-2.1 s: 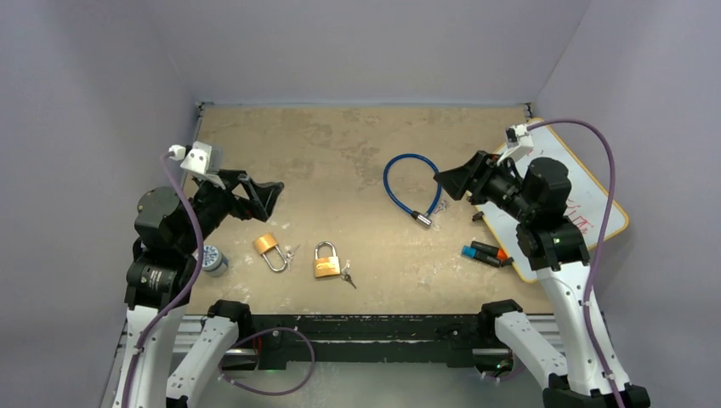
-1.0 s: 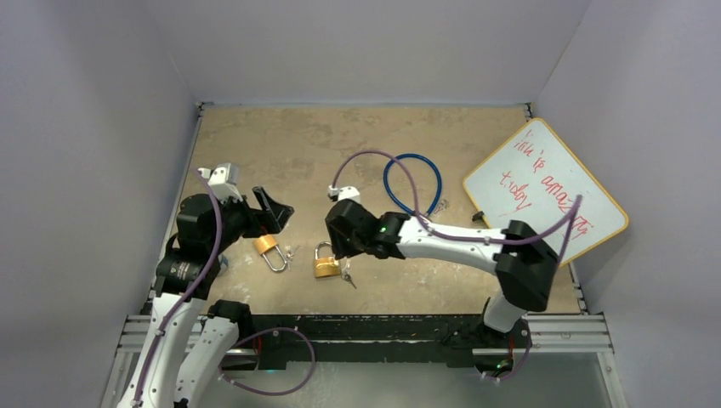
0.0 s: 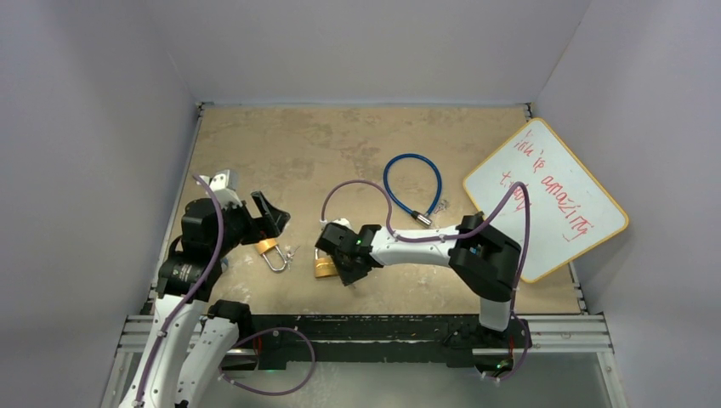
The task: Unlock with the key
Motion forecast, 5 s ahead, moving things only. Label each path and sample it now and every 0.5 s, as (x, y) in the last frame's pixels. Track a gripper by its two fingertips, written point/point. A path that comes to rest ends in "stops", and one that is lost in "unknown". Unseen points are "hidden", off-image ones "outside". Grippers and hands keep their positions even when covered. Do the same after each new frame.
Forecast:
robot's left gripper: (260, 220)/(288, 214) (268, 227)/(294, 220) (299, 242)/(311, 236) (309, 249)/(316, 244) (317, 249)/(320, 245) (318, 243)/(319, 241) (317, 242)/(317, 242) (316, 229)/(317, 229) (321, 241)/(321, 242) (323, 246)/(323, 247) (324, 249)/(324, 250)
robot's right gripper: (347, 281)/(350, 280) (339, 270)/(339, 270) (320, 239)/(320, 239) (317, 238)/(317, 238) (315, 239)/(315, 239) (317, 240)/(317, 240) (319, 227)/(326, 242) (327, 213)/(338, 202) (319, 250)/(320, 243) (326, 251)/(326, 240) (327, 247)/(327, 240)

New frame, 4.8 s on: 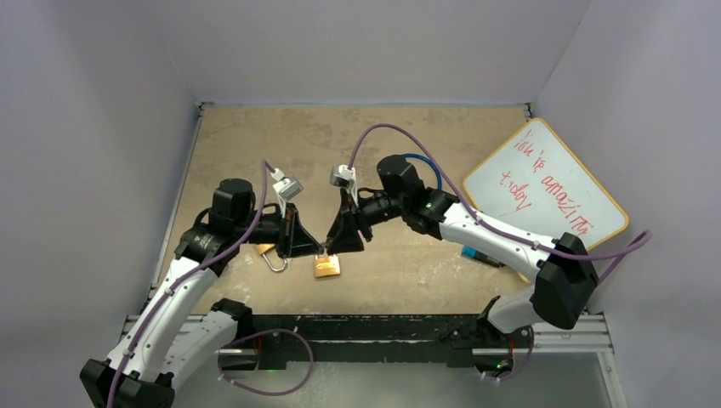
padlock keys on a ring: (324, 250) (326, 251) (330, 249) (333, 228) (330, 215) (329, 217) (330, 217) (334, 217) (337, 229) (340, 234) (348, 243)
robot's left gripper: (323, 248)/(324, 249) (324, 250)/(325, 251) (324, 250)/(325, 251) (318, 215)/(329, 224) (325, 204)/(326, 203) (322, 201)/(322, 201) (323, 204)/(323, 204) (329, 205)/(329, 205) (332, 214)/(333, 214) (328, 210)/(333, 215) (299, 220)/(320, 214)
robot's right gripper: (327, 251)/(327, 238) (327, 245)/(327, 242) (327, 244)/(327, 244) (336, 216)/(336, 216) (327, 206)/(327, 206) (327, 209)/(327, 209) (325, 212)/(328, 212) (338, 219)/(345, 213) (333, 223)/(334, 221) (335, 227)/(335, 227) (349, 235)/(349, 235)

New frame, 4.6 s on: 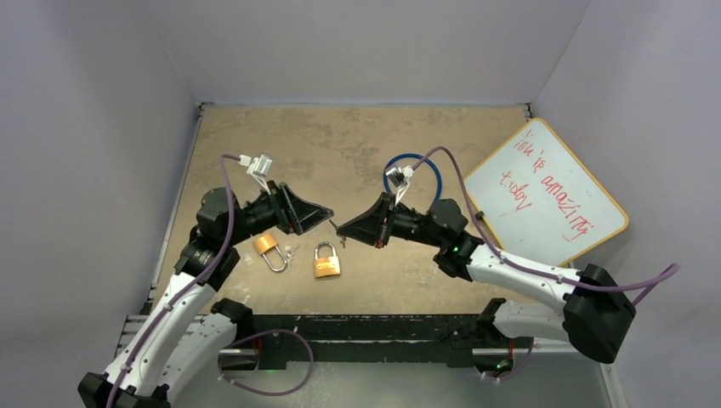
large brass padlock: (327, 261) (327, 261) (327, 261) (327, 261) (327, 261) (326, 260) (325, 251) (336, 240) (335, 241) hidden hidden
padlock keys on a ring: (340, 234) (351, 246) (361, 258) (369, 266) (372, 267) (375, 267) (377, 265) stops
robot's left gripper: (319, 206)/(331, 210) (297, 234)/(321, 226) (308, 251)/(334, 246) (320, 238)/(340, 232) (324, 247)/(340, 242) (329, 245)/(336, 243) (338, 235)/(340, 234) (343, 232)/(344, 232) (321, 240)/(342, 237) (323, 242)/(350, 236) (332, 244)/(345, 242)
robot's right gripper: (338, 229)/(338, 229) (355, 243)/(355, 243) (365, 259)/(365, 259) (368, 260)/(368, 260) (370, 261)/(370, 261) (373, 262)/(373, 262) (377, 260)/(377, 260) stops

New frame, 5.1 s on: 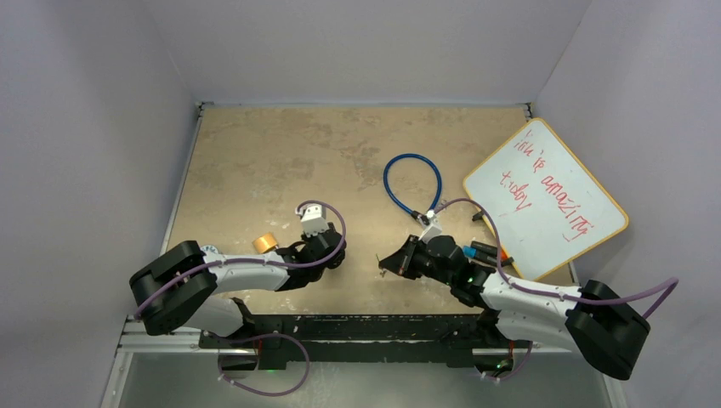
large brass padlock: hidden hidden hidden (353, 206) (352, 206) (352, 205) (348, 210) (344, 208) (342, 200) (341, 192) (339, 188)
padlock keys on a ring: (381, 267) (379, 260) (377, 253) (375, 247) (372, 244) (369, 240) (363, 240) (356, 236) (356, 226) (360, 215) (360, 217)
robot's left gripper: (333, 243)/(340, 241) (338, 226)/(344, 226) (350, 216)/(352, 217) (353, 215)/(353, 215) (353, 216)/(353, 215) (352, 216)/(352, 215) (348, 221)/(348, 221) (344, 219)/(344, 220) (347, 213)/(347, 213) (345, 201)/(345, 202) (343, 195)/(343, 198)
robot's right gripper: (380, 262)/(380, 262) (372, 259)/(372, 259) (368, 249)/(368, 249) (373, 241)/(373, 241) (370, 235)/(370, 235) (368, 233)/(368, 233) (358, 230)/(358, 230) (350, 227)/(350, 227) (356, 220)/(356, 220) (356, 207)/(356, 207) (357, 201)/(357, 201)

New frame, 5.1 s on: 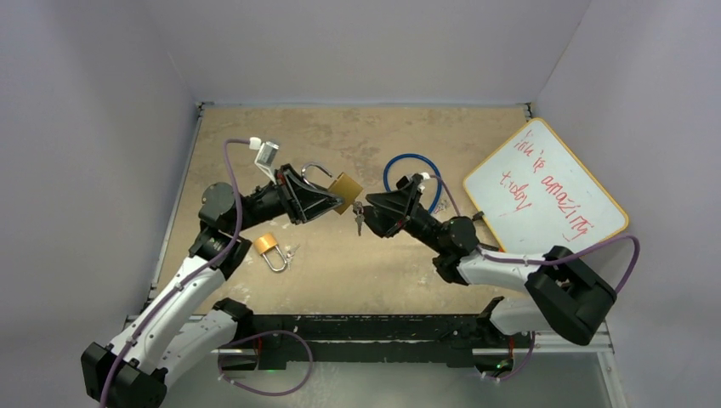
large brass padlock: (338, 188) (335, 199) (338, 228) (338, 238) (333, 231) (332, 227) (315, 217) (281, 191) (295, 192) (313, 196) (321, 197)
padlock keys on a ring: (358, 218) (353, 225) (347, 251) (347, 266) (339, 259) (334, 260) (316, 242) (281, 214) (287, 215) (303, 215) (311, 215)
robot's left gripper: (341, 194)/(342, 197) (336, 206)/(339, 209) (339, 239)/(340, 244) (339, 244)/(338, 249) (335, 237)/(337, 251) (316, 218)/(333, 229) (285, 209)/(309, 208) (249, 213)/(274, 203) (248, 215)/(273, 206) (261, 219)/(287, 211) (265, 221)/(291, 213)
robot's right gripper: (365, 197)/(354, 208) (384, 208)/(382, 214) (338, 204)/(354, 194) (326, 219)/(331, 213) (329, 213)/(329, 213) (348, 215)/(348, 215) (320, 205)/(320, 205) (286, 180)/(286, 180) (317, 182)/(317, 182) (337, 181)/(345, 184) (368, 183)/(381, 184)

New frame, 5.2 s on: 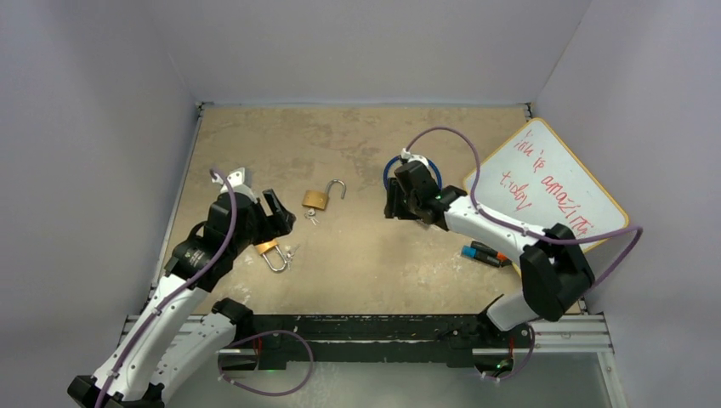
small silver keys: hidden hidden hidden (438, 212) (439, 212) (437, 214) (438, 209) (443, 213) (424, 219) (386, 230) (364, 236)
robot's left gripper: (268, 224)/(293, 216) (278, 225)/(302, 219) (280, 229)/(303, 223) (280, 230)/(304, 224) (300, 239)/(320, 234) (315, 248)/(332, 242) (315, 248)/(331, 242) (316, 248)/(332, 242) (322, 251)/(337, 245) (347, 242)/(359, 246) (357, 229)/(367, 237)
robot's right gripper: (387, 210)/(403, 210) (437, 213)/(451, 216) (438, 203)/(447, 206) (441, 200)/(445, 201) (442, 207)/(442, 207) (439, 210)/(449, 214) (439, 195)/(447, 198) (448, 208)/(448, 208) (430, 210)/(430, 210) (369, 227)/(369, 227) (365, 224)/(365, 224)

